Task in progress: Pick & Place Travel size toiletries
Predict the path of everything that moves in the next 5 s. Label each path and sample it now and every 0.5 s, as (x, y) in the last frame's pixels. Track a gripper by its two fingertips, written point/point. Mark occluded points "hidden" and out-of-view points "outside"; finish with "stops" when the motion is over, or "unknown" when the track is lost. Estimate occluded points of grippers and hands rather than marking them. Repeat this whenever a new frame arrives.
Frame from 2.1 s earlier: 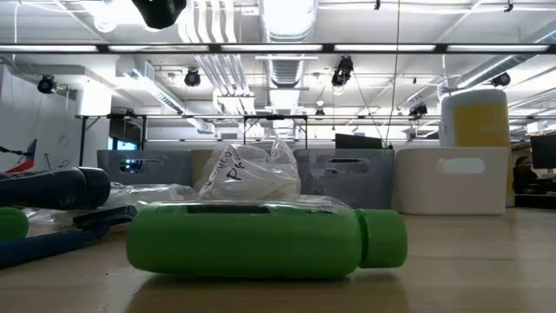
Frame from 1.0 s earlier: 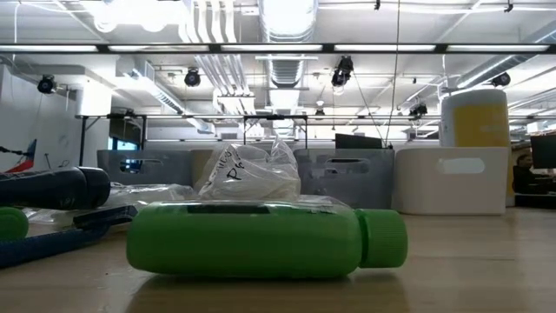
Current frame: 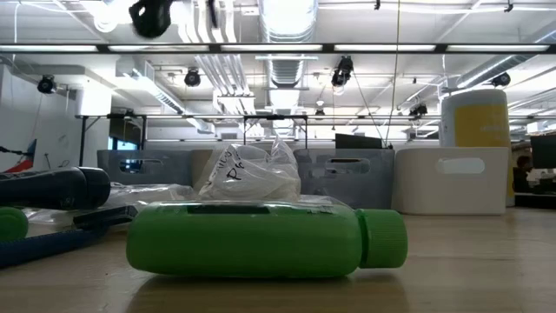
blue disposable razor: (212, 9) (185, 109) hidden hidden hidden hidden hidden hidden hidden hidden hidden
blue disposable razor: (64, 238) (64, 238) (64, 238) (64, 238) (64, 238) (64, 238) (64, 238) (64, 238) (64, 238) (60, 236) (44, 216)
dark navy toiletry tube: (52, 189) (52, 189) (52, 189) (52, 189) (52, 189) (52, 189) (52, 189) (52, 189) (52, 189) (51, 192) (45, 205)
small green bottle: (9, 224) (9, 224) (9, 224) (9, 224) (9, 224) (9, 224) (8, 224) (6, 224) (4, 224) (3, 223) (2, 216)
flat clear plastic packet: (113, 203) (113, 203) (113, 203) (113, 203) (113, 203) (113, 203) (115, 203) (121, 203) (127, 203) (132, 204) (145, 204)
robot's left gripper: outside (183, 113)/(186, 110) (175, 168)/(180, 165) (173, 136)/(187, 122) (128, 79)/(134, 52) (35, 136)/(26, 100) (95, 111)/(113, 58) (35, 212)/(52, 194) (56, 232)/(86, 217) (38, 250)/(52, 253) (56, 238)/(57, 240)
robot's right gripper: outside outside/(348, 15) outside/(358, 25) (333, 1)/(364, 29) (341, 42)/(372, 62) (368, 70)/(397, 87) (406, 49)/(430, 75) (410, 49)/(433, 77) (413, 52)/(432, 76) (418, 57)/(436, 80) (419, 58)/(435, 80)

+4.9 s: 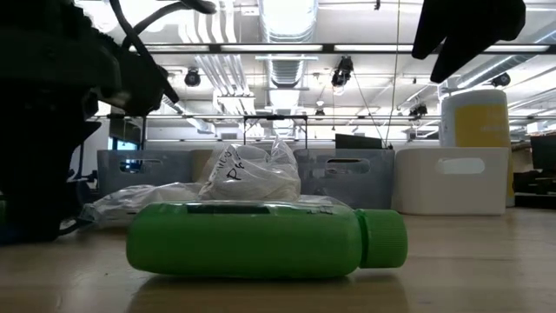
blue disposable razor: (42, 230) (52, 160) (74, 235) (81, 235) (87, 235) (75, 236) (56, 237) (91, 133) (137, 58) (161, 95) (158, 143)
robot's left gripper: (51, 242)/(53, 244) (80, 150)/(80, 150) (145, 64)/(146, 63) (107, 168)/(70, 156) (129, 221)/(74, 234) (94, 259)/(84, 263) (89, 236)/(82, 238) (94, 138)/(89, 135) (163, 41)/(165, 38) (173, 107)/(175, 105) (158, 159)/(164, 156)
robot's right gripper: (419, 58)/(435, 80) (418, 47)/(430, 68) (402, 23)/(416, 45) (393, 46)/(412, 65) (397, 49)/(416, 67) (400, 52)/(416, 67) (402, 52)/(417, 68) (400, 51)/(418, 68) (394, 51)/(413, 66) (386, 47)/(410, 65) (386, 47)/(412, 67)

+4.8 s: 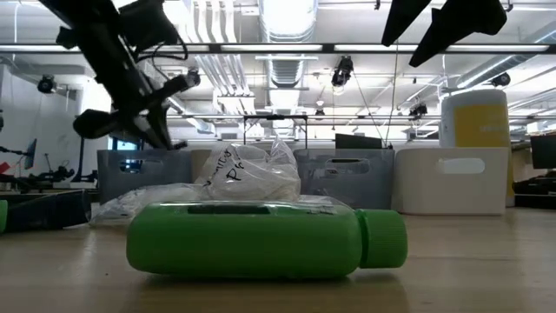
dark navy toiletry tube: (45, 212) (45, 212) (45, 212) (45, 212) (45, 212) (45, 212) (45, 212) (46, 212) (50, 192) (81, 96) (190, 21)
robot's left gripper: (167, 149)/(170, 147) (149, 166)/(165, 159) (189, 67)/(196, 46) (79, 45)/(72, 7) (32, 118)/(17, 98) (71, 159)/(37, 155) (77, 195)/(43, 204) (81, 214)/(57, 227) (81, 209)/(67, 215) (150, 65)/(146, 51) outside
robot's right gripper: (385, 47)/(411, 66) (386, 48)/(412, 66) (396, 51)/(418, 70) (392, 32)/(413, 64) (389, 26)/(412, 64) (373, 35)/(404, 70) (372, 36)/(402, 70) (373, 35)/(403, 69) (372, 19)/(405, 62) outside/(369, 34) outside/(329, 5)

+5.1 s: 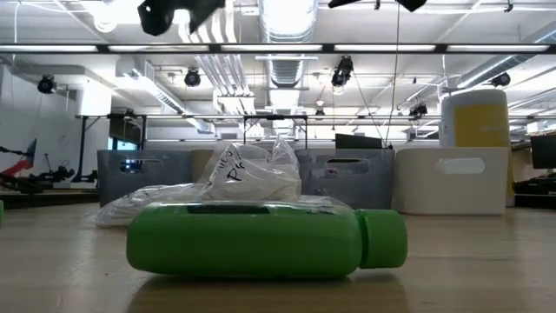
dark navy toiletry tube: (205, 11) (265, 12) (285, 10) (298, 8) (303, 9) (312, 21) (323, 42) (334, 63) hidden hidden hidden
robot's left gripper: (223, 3)/outside (270, 6)/outside (307, 0)/outside outside outside outside (298, 22)/outside (247, 42)/(250, 25) (178, 82)/(178, 71) (84, 118)/(77, 104) outside
robot's right gripper: outside/(328, 8) outside/(319, 34) outside/(315, 33) (285, 2)/(322, 37) (290, 12)/(317, 36) (300, 22)/(310, 30) (306, 28)/(306, 28) (338, 71)/(338, 71) (341, 130)/(341, 130) (357, 167)/(359, 168) (319, 133)/(343, 145)

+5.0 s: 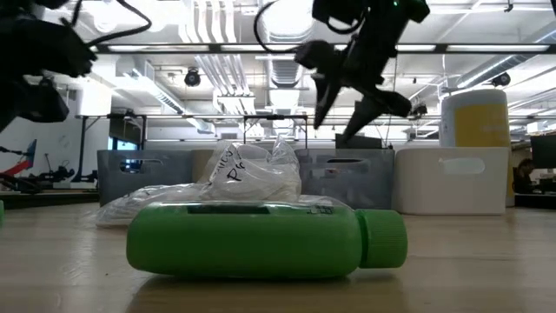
small green bottle: (1, 213) (1, 213) (1, 213) (1, 213) hidden hidden hidden hidden (85, 12) hidden hidden
robot's left gripper: outside (5, 150)/outside outside outside outside outside outside outside (148, 11)/outside outside outside
robot's right gripper: (317, 130)/(342, 142) (312, 104)/(349, 127) (329, 74)/(378, 113) (347, 62)/(390, 106) (351, 61)/(392, 106) (355, 45)/(390, 94) outside/(395, 63) outside/(403, 42) outside/(357, 3) outside outside

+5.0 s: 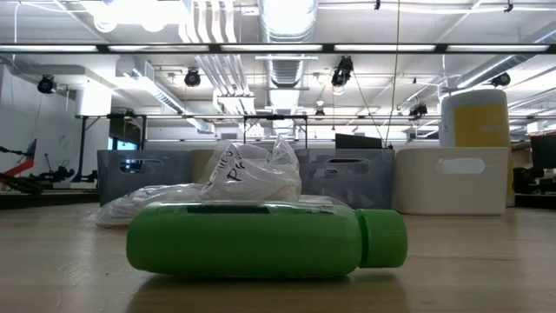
small green bottle: hidden hidden hidden hidden hidden hidden (409, 100) (414, 130) hidden hidden hidden
robot's left gripper: outside outside outside outside outside outside (143, 60)/(141, 19) (98, 103)/(79, 55) (84, 91)/(30, 9) (109, 49)/outside (156, 158)/(57, 71)
robot's right gripper: outside outside outside outside outside outside/(321, 4) (404, 98)/(421, 102) (401, 153)/(423, 156) (379, 132)/(412, 140) (407, 23)/(434, 61) outside/(499, 24)

